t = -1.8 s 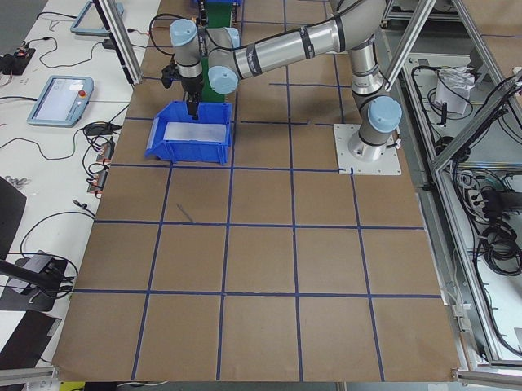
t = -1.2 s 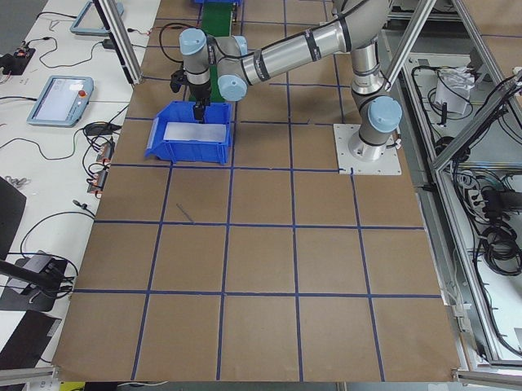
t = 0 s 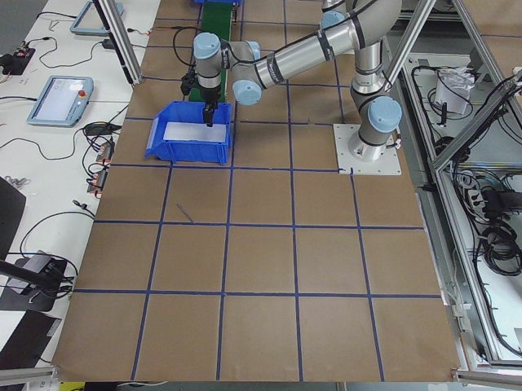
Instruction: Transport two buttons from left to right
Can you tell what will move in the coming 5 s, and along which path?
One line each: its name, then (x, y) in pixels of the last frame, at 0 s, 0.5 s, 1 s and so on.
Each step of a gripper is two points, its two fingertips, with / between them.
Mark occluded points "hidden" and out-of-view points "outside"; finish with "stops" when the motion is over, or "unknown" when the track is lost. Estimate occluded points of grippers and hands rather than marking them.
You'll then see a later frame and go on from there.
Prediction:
robot's left gripper: (210, 126)/(215, 110) (215, 131)/(219, 114) (219, 132)/(224, 115) (221, 131)/(226, 115) (223, 132)/(227, 115) (221, 135)/(224, 118) (221, 141)/(224, 123) (223, 141)/(226, 124) stops

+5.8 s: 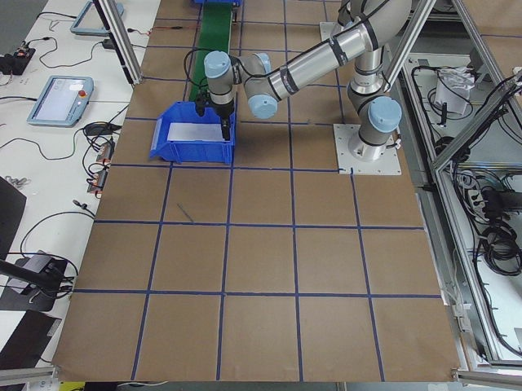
robot's left gripper: (228, 140)/(227, 122) (226, 138)/(226, 121) (227, 139)/(227, 122) (229, 137)/(229, 120) (231, 137)/(232, 120) (232, 137)/(233, 120) (234, 137)/(234, 120) (226, 132)/(227, 115) (221, 106)/(223, 88) (241, 80)/(242, 64) (255, 77)/(256, 61)

